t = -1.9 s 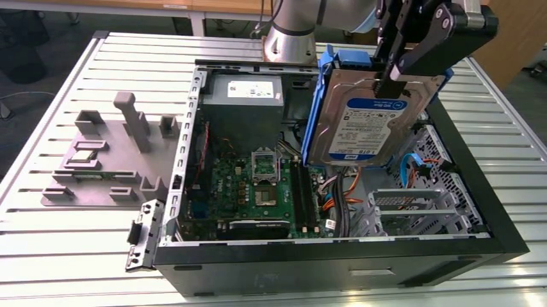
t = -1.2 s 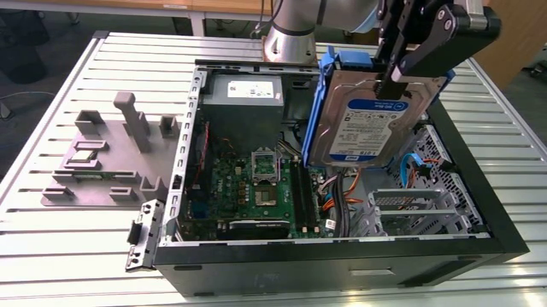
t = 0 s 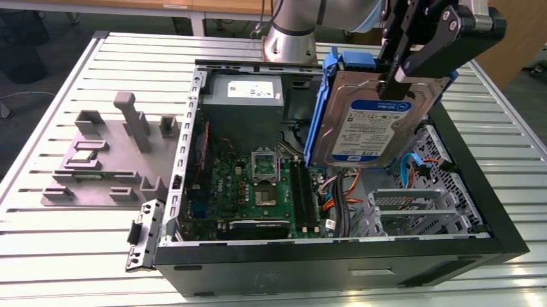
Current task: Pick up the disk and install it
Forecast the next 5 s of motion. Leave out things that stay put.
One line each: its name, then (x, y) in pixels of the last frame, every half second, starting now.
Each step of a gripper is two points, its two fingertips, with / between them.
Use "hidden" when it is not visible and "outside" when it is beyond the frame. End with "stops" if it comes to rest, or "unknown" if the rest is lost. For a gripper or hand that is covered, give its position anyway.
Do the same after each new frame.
hard disk in blue caddy: (374, 113) (380, 113) (384, 113) (385, 113) (386, 112) (387, 112) (388, 114) stops
gripper: (383, 78)/(389, 95) (388, 78)/(395, 95) (392, 78)/(399, 95) (392, 78)/(399, 95) (393, 76)/(400, 94) (393, 77)/(400, 94) (395, 79)/(402, 96) stops

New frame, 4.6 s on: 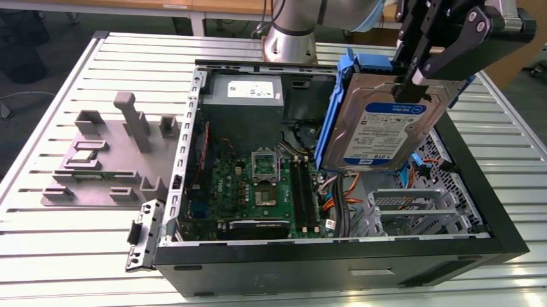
hard disk in blue caddy: (389, 116) (392, 116) (395, 115) (398, 115) (401, 115) (404, 116) (408, 116) (412, 118) (420, 124) (428, 130) (436, 136)
gripper: (396, 80)/(403, 97) (398, 80)/(405, 98) (403, 80)/(411, 98) (406, 79)/(414, 97) (407, 78)/(415, 96) (407, 78)/(415, 96) (410, 80)/(419, 97) (422, 82)/(430, 100) (429, 88)/(438, 106) (435, 96)/(445, 116) (445, 102)/(455, 121)

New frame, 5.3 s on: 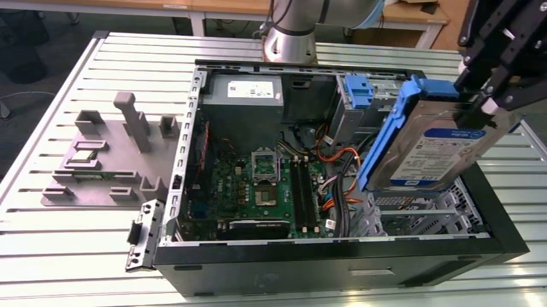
hard disk in blue caddy: (441, 139) (447, 143) (453, 148) (458, 152) (461, 155) (461, 157) (460, 159) (459, 160) (458, 161) stops
gripper: (456, 103)/(467, 123) (471, 108)/(483, 127) (477, 115)/(489, 134) (477, 119)/(489, 138) (474, 123)/(485, 143) (474, 126)/(485, 146) (473, 128)/(484, 147) (472, 129)/(482, 149) (470, 130)/(481, 149) stops

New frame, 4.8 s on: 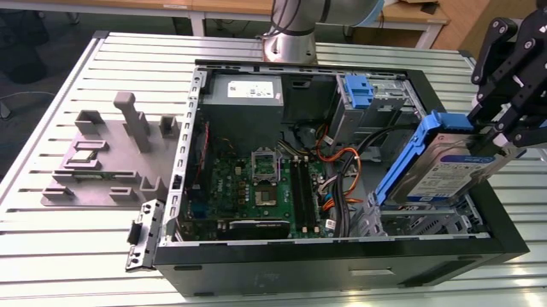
hard disk in blue caddy: (456, 161) (453, 164) (450, 167) (447, 169) (444, 172) (442, 175) (440, 177) (438, 179) (435, 182) (432, 185) (430, 187)
gripper: (468, 131)/(478, 150) (466, 133)/(476, 152) (464, 136)/(474, 155) (460, 141)/(469, 160) (456, 146)/(465, 165) (454, 148)/(463, 167) (452, 151)/(461, 169) (448, 155)/(456, 173) (444, 160)/(451, 178) (440, 164)/(447, 182) (438, 166)/(445, 184)

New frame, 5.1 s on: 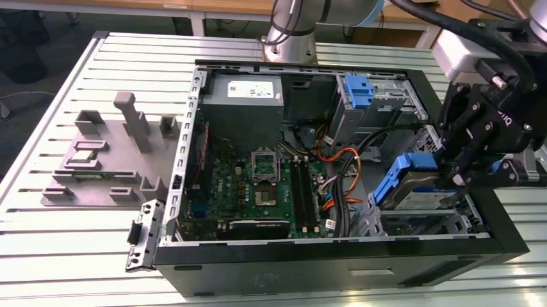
hard disk in blue caddy: (429, 188) (422, 194) (415, 201) (407, 208) (400, 215) stops
gripper: (437, 167)/(445, 184) (433, 171)/(441, 188) (430, 175)/(437, 192) (430, 175)/(437, 192) (429, 173)/(438, 195) (428, 173)/(436, 195) stops

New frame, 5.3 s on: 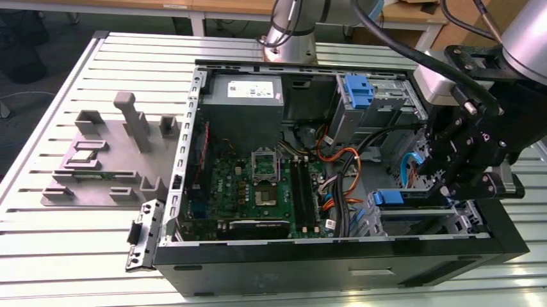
gripper: (426, 173)/(434, 195) (423, 167)/(431, 188) (421, 161)/(429, 182) (424, 157)/(433, 178) (424, 155)/(432, 176) (426, 156)/(435, 176) (424, 159)/(432, 179) (422, 161)/(430, 181) (422, 161)/(430, 181) (425, 168)/(427, 175) (425, 169)/(427, 173)

